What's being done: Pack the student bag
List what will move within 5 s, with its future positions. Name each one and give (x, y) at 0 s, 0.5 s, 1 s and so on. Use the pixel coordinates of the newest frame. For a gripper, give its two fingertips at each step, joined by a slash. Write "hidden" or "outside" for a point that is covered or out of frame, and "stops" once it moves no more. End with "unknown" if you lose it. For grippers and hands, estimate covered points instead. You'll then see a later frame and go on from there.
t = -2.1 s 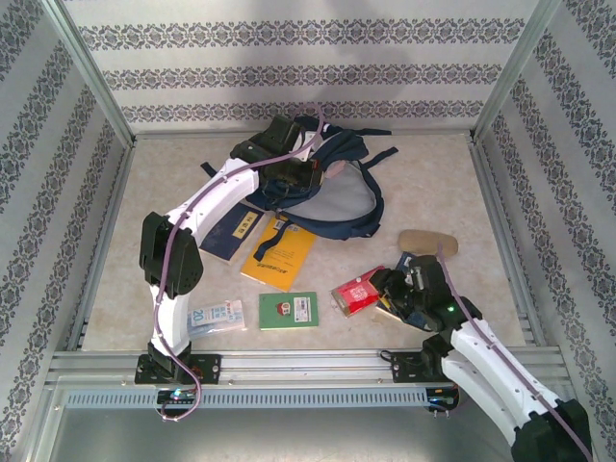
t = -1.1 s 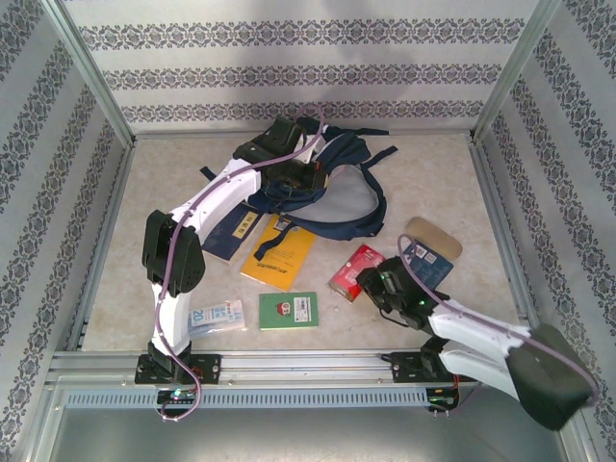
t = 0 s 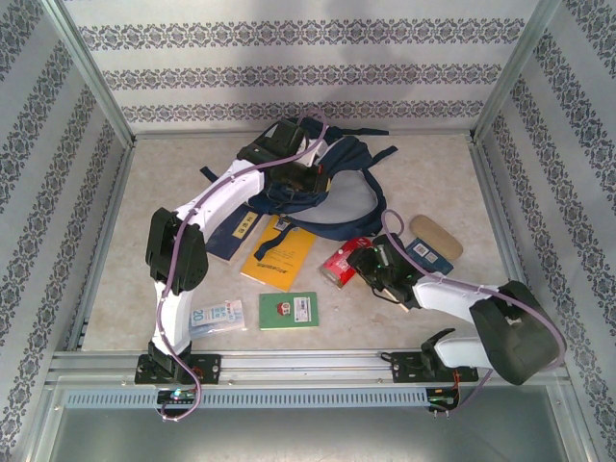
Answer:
navy backpack: (310, 178) (308, 178) (308, 178) (307, 177) (305, 176) (301, 174) (299, 174) (300, 173) (299, 175) stops
red box: (346, 261) (342, 254) (343, 252) (339, 248) (335, 244) (328, 237) (323, 239) (329, 253) (353, 246) (355, 217) (340, 185)
robot's left gripper: (325, 187)/(326, 187) (328, 192)/(328, 192) (328, 193)/(329, 193) (329, 194)/(330, 194) (329, 194)/(329, 194) (326, 194)/(326, 195) (325, 195)/(326, 195) (319, 188)/(320, 188) (309, 172)/(309, 172) (299, 158)/(299, 158) (298, 161)/(298, 161)
robot's right gripper: (351, 259)/(360, 268) (342, 247)/(353, 259) (355, 252)/(365, 264) (353, 250)/(360, 259) (345, 233)/(350, 241) (336, 231)/(341, 239) (334, 234)/(334, 235) (341, 253)/(341, 253) (374, 251)/(374, 251) (366, 217)/(367, 218) (341, 181)/(341, 182)

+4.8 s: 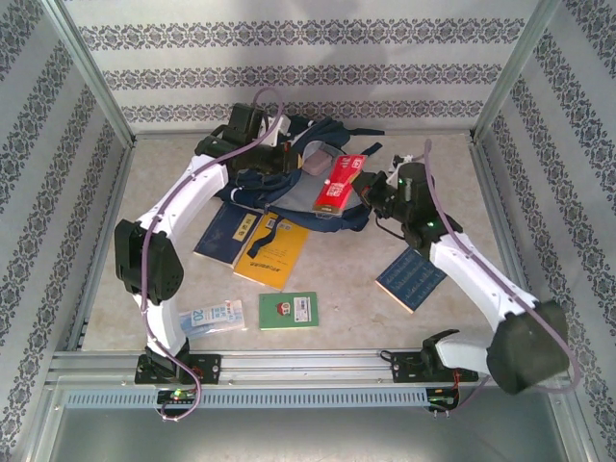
navy backpack: (295, 176) (295, 177) (295, 177) (295, 181) (295, 186) (295, 187) (289, 187) stops
yellow notebook: (271, 252) (271, 252) (271, 252) (269, 256) (266, 260) (266, 261) (260, 264) stops
robot's left gripper: (298, 163)/(298, 163) (299, 162)/(300, 162) (299, 164)/(299, 164) (306, 184)/(321, 188) (318, 169)/(339, 178) (323, 174)/(324, 175) (296, 160)/(297, 160) (300, 164)/(300, 164) (304, 165)/(304, 165) stops
robot's right gripper: (351, 181)/(351, 181) (320, 162)/(320, 163) (306, 167)/(314, 178) (320, 161)/(322, 165) (320, 164)/(321, 168) (320, 167)/(321, 170) (321, 169)/(331, 180) (394, 185)/(424, 202) (403, 225)/(437, 221) (415, 232)/(448, 227) (435, 228)/(467, 235)

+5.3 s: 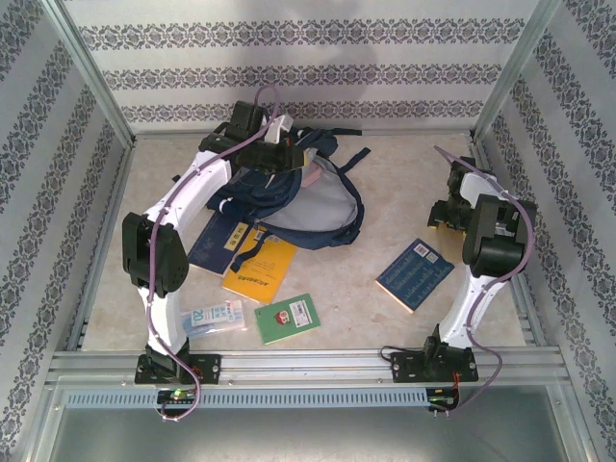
navy backpack: (286, 187) (286, 187) (287, 187) (291, 185) (299, 182) (305, 180) (301, 183) (297, 186) (293, 189) stops
tan glasses case: (450, 238) (461, 217) (386, 207) hidden hidden hidden hidden hidden hidden hidden hidden
small green book: (287, 319) (287, 319) (287, 319) (287, 319) (287, 319) (287, 319) (292, 316) (297, 313) (305, 310) (323, 308) (323, 308)
robot's left gripper: (305, 162)/(306, 162) (306, 163)/(306, 163) (304, 156)/(305, 156) (307, 156)/(307, 156) (318, 138)/(318, 138) (312, 136)/(313, 136) (310, 155)/(311, 155) (307, 162)/(308, 161) (312, 167)/(313, 167) (299, 204)/(313, 201) (292, 302)/(304, 300)
robot's right gripper: (438, 228)/(463, 234) (449, 216)/(469, 222) (404, 184)/(418, 197) (320, 178)/(330, 191) (287, 154)/(299, 177) (294, 161)/(319, 176) (309, 233)/(329, 223) (279, 312)/(279, 312) (304, 304)/(304, 303) (324, 286)/(338, 282) (339, 291)/(355, 291)

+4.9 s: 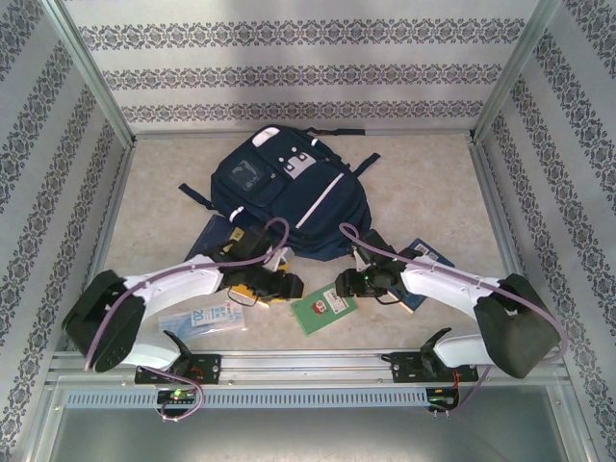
small green book: (323, 308) (324, 308) (324, 308) (323, 310) (322, 312) (328, 306) (333, 299) (336, 270) (320, 244) (316, 254) (317, 272)
robot's left gripper: (291, 297)/(304, 296) (290, 314)/(303, 313) (291, 316)/(305, 314) (294, 315)/(305, 313) (293, 315)/(308, 312) (298, 313)/(313, 307) (315, 297)/(317, 295) (320, 267)/(323, 265) (301, 243)/(303, 249) (293, 255)/(294, 261) (295, 277)/(295, 284)
robot's right gripper: (340, 290)/(356, 290) (337, 292)/(353, 293) (338, 293)/(352, 294) (334, 300)/(342, 302) (340, 300)/(342, 301) (346, 298)/(347, 300) (349, 297)/(351, 299) (348, 272)/(359, 285) (366, 260)/(381, 268) (363, 274)/(377, 257) (345, 285)/(360, 248)

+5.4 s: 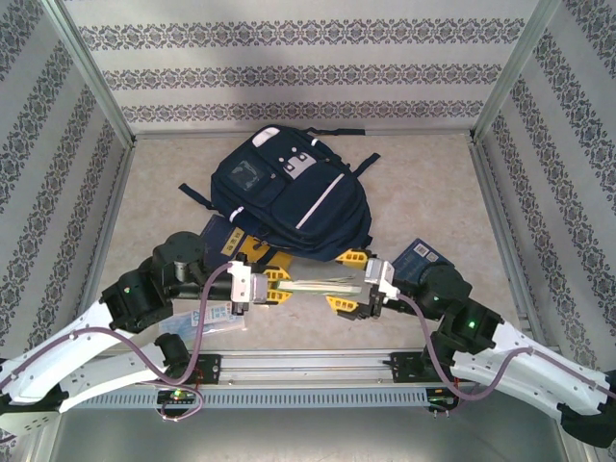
small green book: (318, 286) (320, 277) (379, 213) (388, 222) (391, 234) (389, 236) (387, 236) (377, 226) (361, 206) (350, 193) (350, 193)
robot's left gripper: (292, 283)/(292, 291) (294, 270)/(294, 283) (291, 174)/(314, 192) (307, 176)/(322, 178) (318, 193)/(331, 192) (329, 199)/(336, 199) (331, 201)/(331, 201) (320, 177)/(320, 177) (310, 173)/(319, 171) (320, 185)/(339, 195) (320, 197)/(329, 204)
robot's right gripper: (327, 296)/(336, 262) (333, 286)/(334, 281) (385, 233)/(389, 231) (400, 237)/(404, 239) (390, 243)/(393, 244) (390, 244)/(393, 246) (388, 243)/(391, 245) (379, 227)/(382, 230) (358, 204)/(360, 207) (349, 193)/(350, 196) (349, 191)/(350, 194)

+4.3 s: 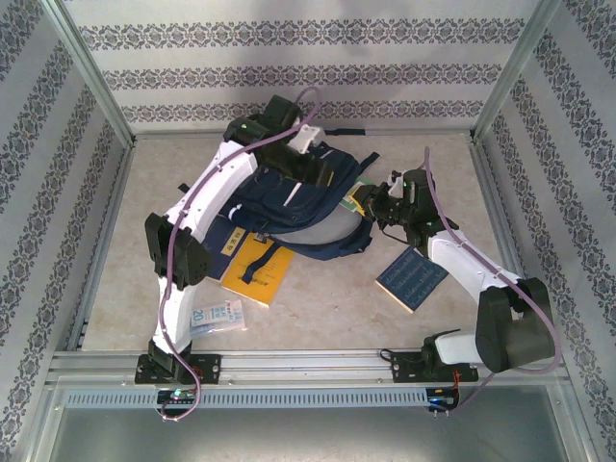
small green book: (350, 193) (350, 193) (348, 193) (331, 191) (303, 187) (283, 187) (283, 183) (285, 181) hidden hidden hidden
robot's left gripper: (308, 178)/(327, 182) (318, 193)/(335, 206) (319, 196)/(319, 196) (303, 177)/(303, 177) (296, 172)/(296, 173) (294, 164)/(295, 164) (294, 160)/(295, 160) (302, 163)/(303, 163) (308, 169)/(309, 169) (310, 174)/(311, 174) (312, 176)/(312, 176)
robot's right gripper: (350, 195)/(351, 198) (349, 191)/(350, 194) (350, 194)/(351, 197) (352, 219)/(354, 221) (309, 198)/(310, 201) (280, 180)/(284, 188) (291, 177)/(310, 187) (308, 232)/(327, 228) (238, 287)/(246, 274) (239, 307)/(250, 302) (239, 310)/(249, 310)

